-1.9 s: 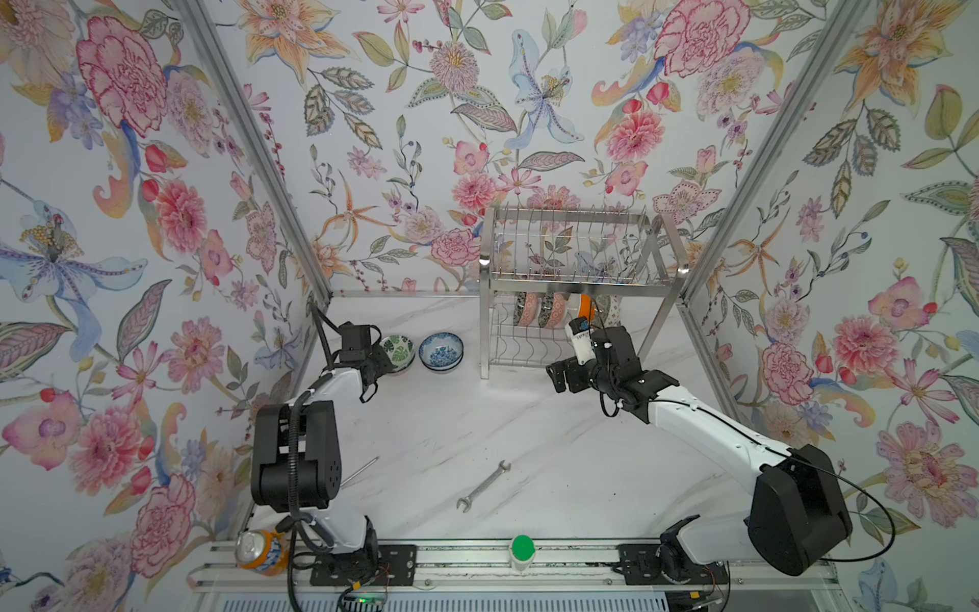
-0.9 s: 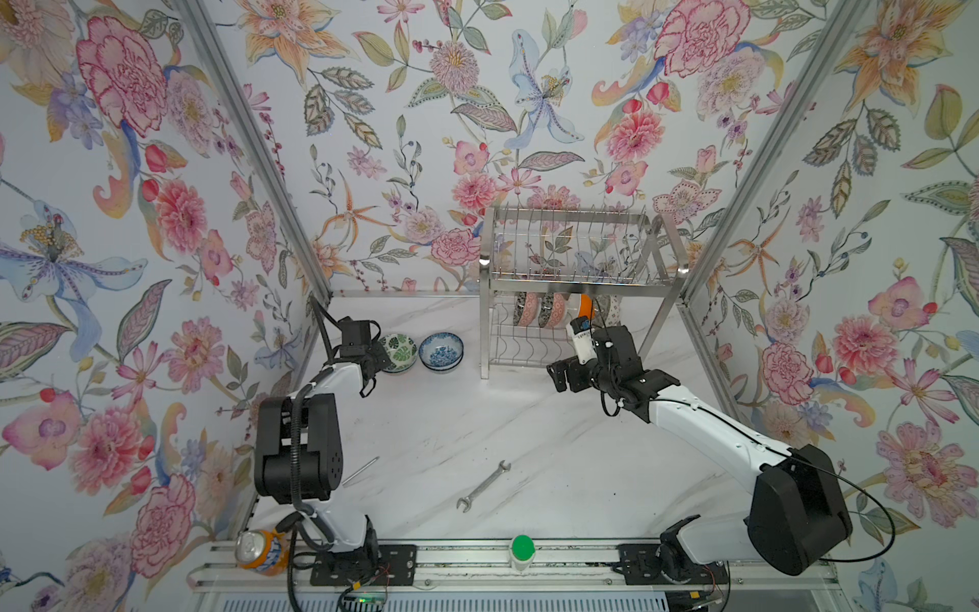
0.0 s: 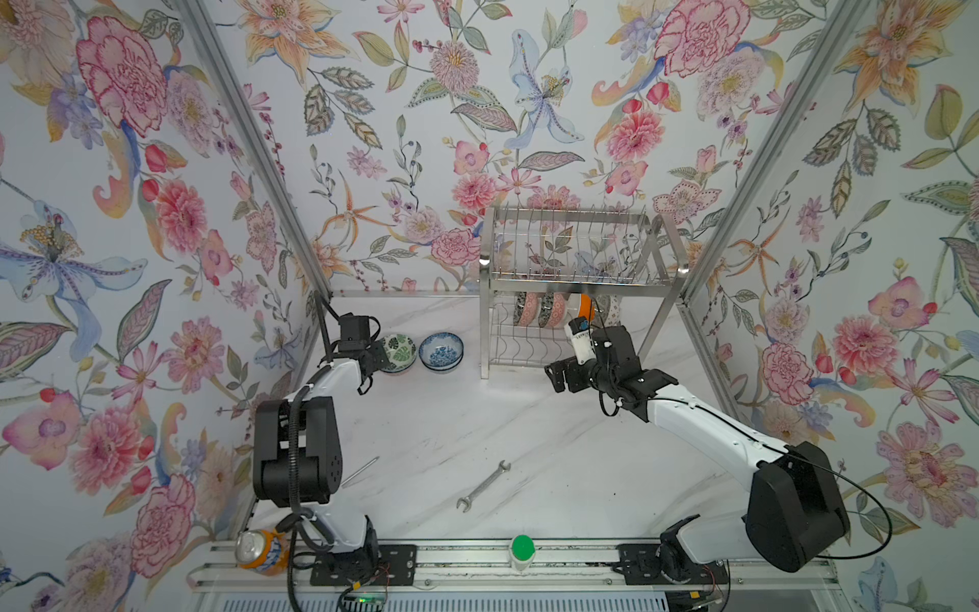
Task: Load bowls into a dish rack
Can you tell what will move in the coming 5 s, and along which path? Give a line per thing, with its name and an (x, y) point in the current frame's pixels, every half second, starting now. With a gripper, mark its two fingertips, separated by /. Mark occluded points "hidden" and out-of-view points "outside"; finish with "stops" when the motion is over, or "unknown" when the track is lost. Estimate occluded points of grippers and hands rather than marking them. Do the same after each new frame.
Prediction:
green leaf-patterned bowl: (396, 350) (396, 350) (396, 352) (395, 353) (389, 344) (387, 336) (396, 345) (415, 361) (439, 391) (458, 391) (477, 389)
robot's left gripper: (367, 359)/(373, 356) (367, 363)/(377, 360) (372, 355)/(373, 355) (371, 351)/(373, 350) (367, 340)/(368, 340) (364, 330)/(366, 330) (372, 334)/(373, 334) (392, 352)/(393, 351) (417, 380)/(419, 379) (446, 379)/(448, 378) (459, 375)/(460, 375)
robot's right gripper: (546, 369)/(580, 357) (546, 369)/(580, 357) (546, 369)/(580, 357) (546, 369)/(579, 358) (545, 369)/(579, 358) (540, 365)/(572, 356) (525, 367)/(554, 357) (512, 374)/(540, 366) (505, 374)/(532, 366) (490, 383)/(515, 380) (485, 390)/(499, 390)

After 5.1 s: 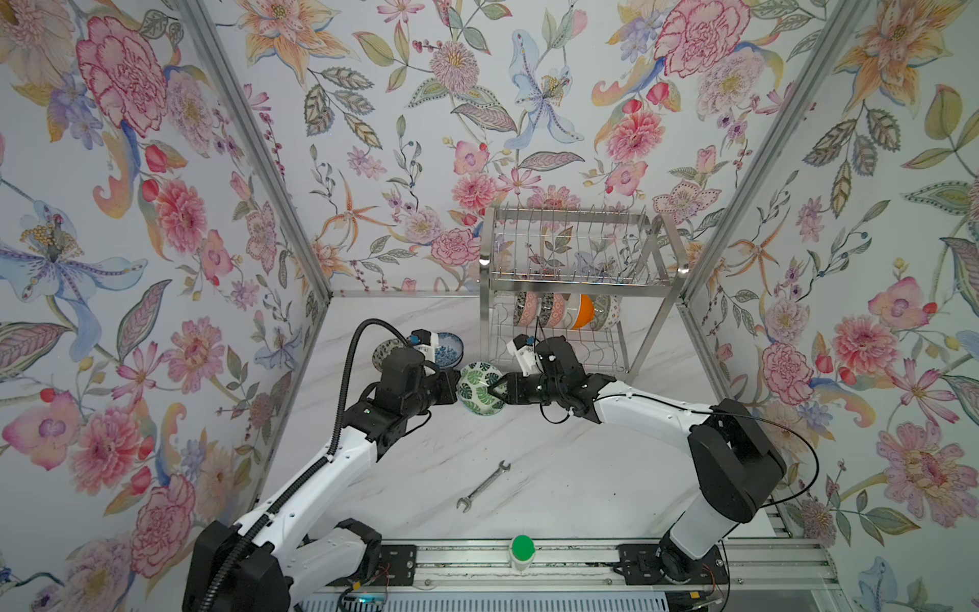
green leaf-patterned bowl: (482, 389) (491, 393) (535, 361) hidden hidden hidden hidden hidden hidden hidden hidden
robot's left gripper: (460, 374)/(461, 374) (443, 372)/(471, 370) (405, 350)/(446, 349) (405, 350)/(446, 349) (406, 350)/(446, 350) stops
robot's right gripper: (488, 390)/(496, 390) (504, 391)/(505, 390) (557, 354)/(560, 353) (613, 337)/(615, 336) (600, 333)/(602, 332) (563, 330)/(565, 329) (557, 333)/(559, 332) (553, 331)/(555, 330) stops

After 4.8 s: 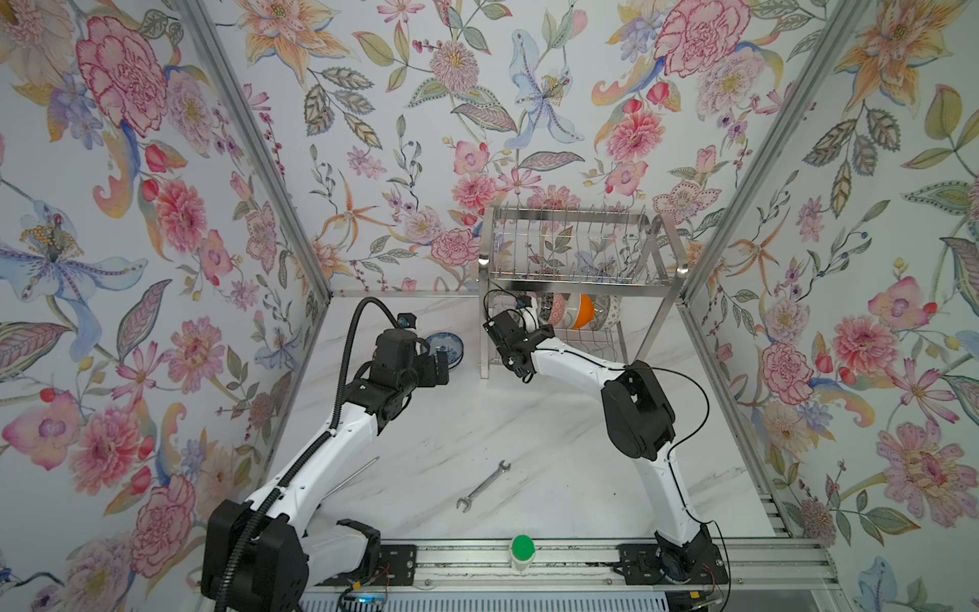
robot's left gripper: (406, 358)/(446, 358) (406, 359)/(445, 359) (407, 360)/(446, 360) (407, 361)/(446, 360) (407, 361)/(446, 361) (407, 361)/(446, 360) (407, 361)/(446, 360) (396, 366)/(435, 362) (363, 391)/(397, 376) (364, 374)/(396, 358) (364, 363)/(389, 350)
robot's right gripper: (549, 330)/(551, 330) (544, 332)/(550, 331) (543, 332)/(550, 331) (545, 329)/(547, 329) (530, 332)/(537, 331) (525, 336)/(539, 333) (521, 337)/(556, 329) (528, 360)/(566, 347) (520, 377)/(553, 356) (529, 374)/(561, 355) (529, 377)/(560, 358)

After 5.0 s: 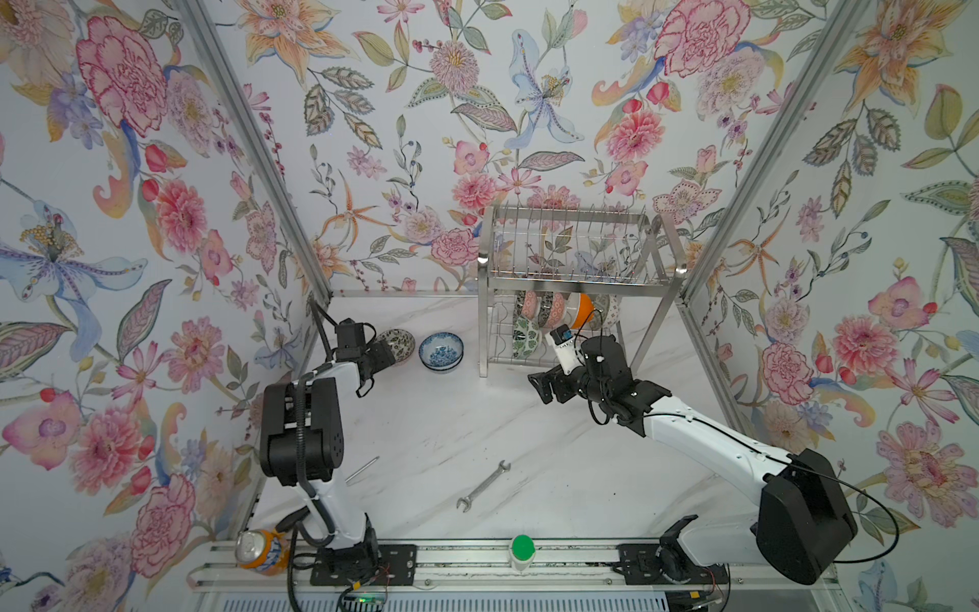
pink bowl with black-and-white patterned interior: (395, 346) (395, 346) (396, 344) (442, 357) (487, 370) (527, 377) (541, 367) (554, 369) (560, 360) (562, 350) (560, 344)
robot's left gripper: (365, 363)/(389, 351) (374, 356)/(383, 352) (377, 351)/(379, 350) (366, 342)/(368, 341) (454, 355)/(456, 356) (508, 364)/(511, 364) (522, 354)/(525, 355) (491, 335)/(532, 349) (402, 316)/(448, 320) (407, 324)/(452, 329) (407, 325)/(452, 330)
robot's right gripper: (529, 377)/(561, 359) (540, 375)/(573, 358) (572, 363)/(611, 353) (579, 364)/(618, 355) (562, 360)/(598, 355) (544, 364)/(574, 363) (552, 365)/(558, 365) (568, 367)/(572, 367) (585, 357)/(589, 357) (590, 341)/(594, 340) (589, 340)/(593, 339)

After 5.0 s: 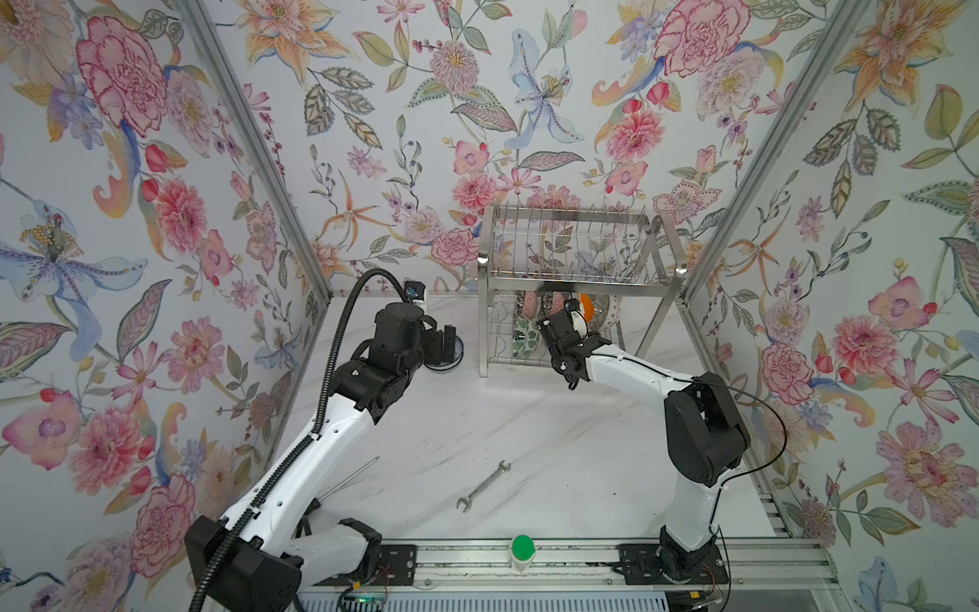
robot's right gripper: (589, 340)/(593, 339) (586, 337)/(590, 337) (582, 333)/(585, 333) (578, 333)/(582, 333) (576, 332)/(579, 331) (575, 331)/(579, 331) (573, 331)/(577, 331) (570, 332)/(576, 332) (564, 334)/(575, 334) (559, 333)/(585, 333) (550, 340)/(587, 339)

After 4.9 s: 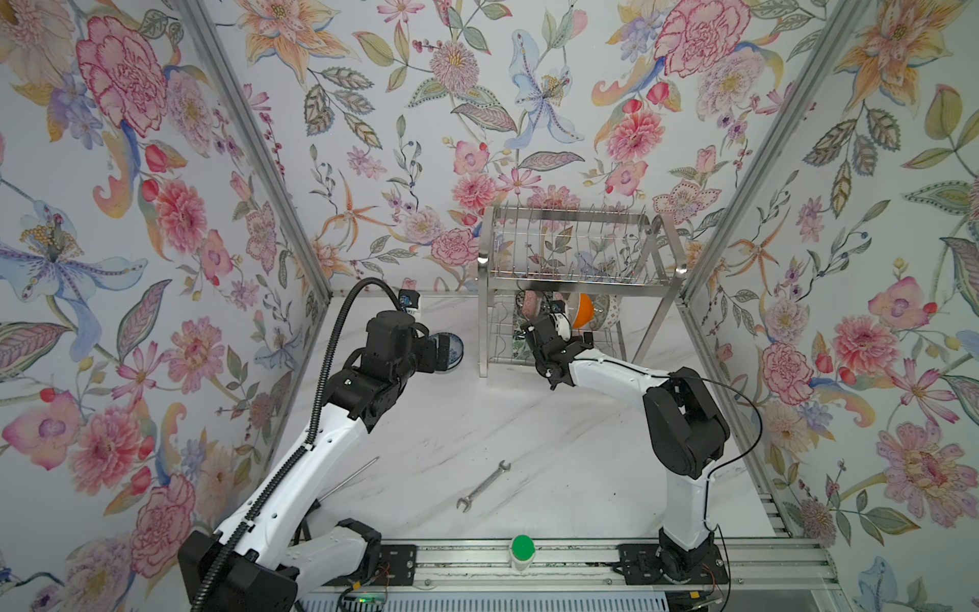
robot's left gripper: (402, 332)/(446, 337) (402, 334)/(446, 338) (389, 352)/(430, 348) (402, 360)/(435, 355) (410, 357)/(430, 353) (420, 349)/(424, 348) (420, 345)/(422, 345) (414, 345)/(415, 345) (406, 351)/(421, 350) (415, 350)/(417, 350) (416, 346)/(417, 346)
robot's right gripper: (552, 338)/(588, 337) (548, 338)/(587, 337) (556, 354)/(595, 348) (570, 366)/(609, 358) stops

